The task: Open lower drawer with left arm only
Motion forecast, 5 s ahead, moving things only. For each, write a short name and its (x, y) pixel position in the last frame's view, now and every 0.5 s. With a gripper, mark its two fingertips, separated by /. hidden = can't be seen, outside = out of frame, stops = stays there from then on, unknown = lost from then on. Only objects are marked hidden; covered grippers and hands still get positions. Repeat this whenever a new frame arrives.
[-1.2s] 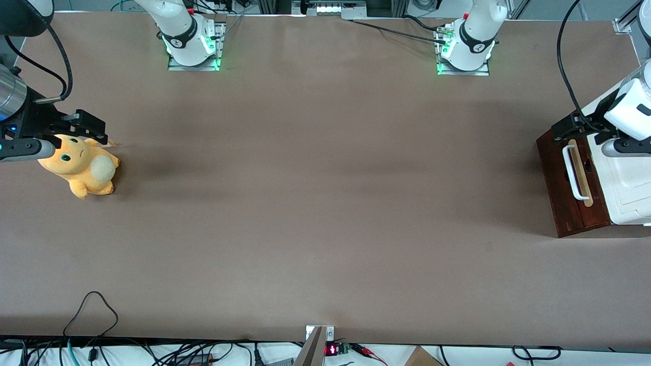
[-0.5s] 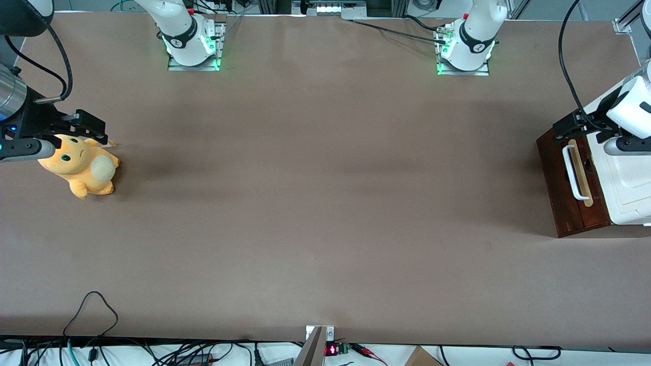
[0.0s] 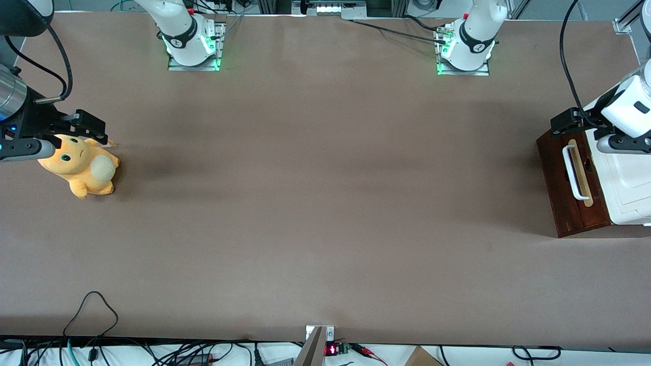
gripper: (552, 136)/(593, 137) (561, 138)/(603, 140) (554, 141)/(599, 133) (543, 151)/(574, 138) (543, 159)/(563, 149) (555, 172)/(575, 163) (566, 175)/(585, 167) (567, 175)/(582, 169) (575, 176)/(588, 171) stops

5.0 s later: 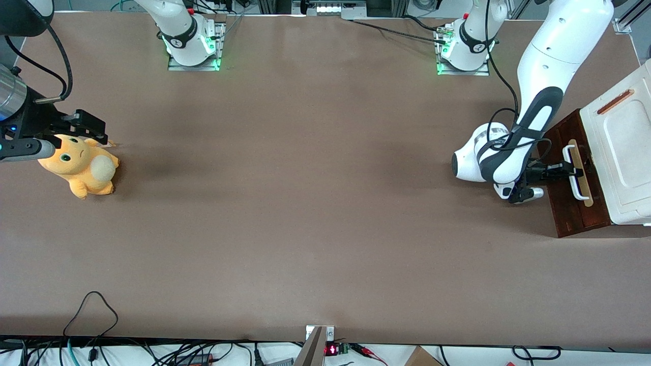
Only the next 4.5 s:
wooden drawer with white handle: (599, 170) (599, 170) (597, 170) (586, 171) (572, 173) stops
gripper: (579, 175)/(584, 173) (580, 174)/(584, 173) (578, 175)/(583, 173) (563, 177)/(568, 176) (546, 179)/(550, 178) (535, 186)/(545, 183) (523, 190)/(547, 184) (505, 184)/(539, 177) (517, 167)/(558, 163) (539, 155)/(578, 153)

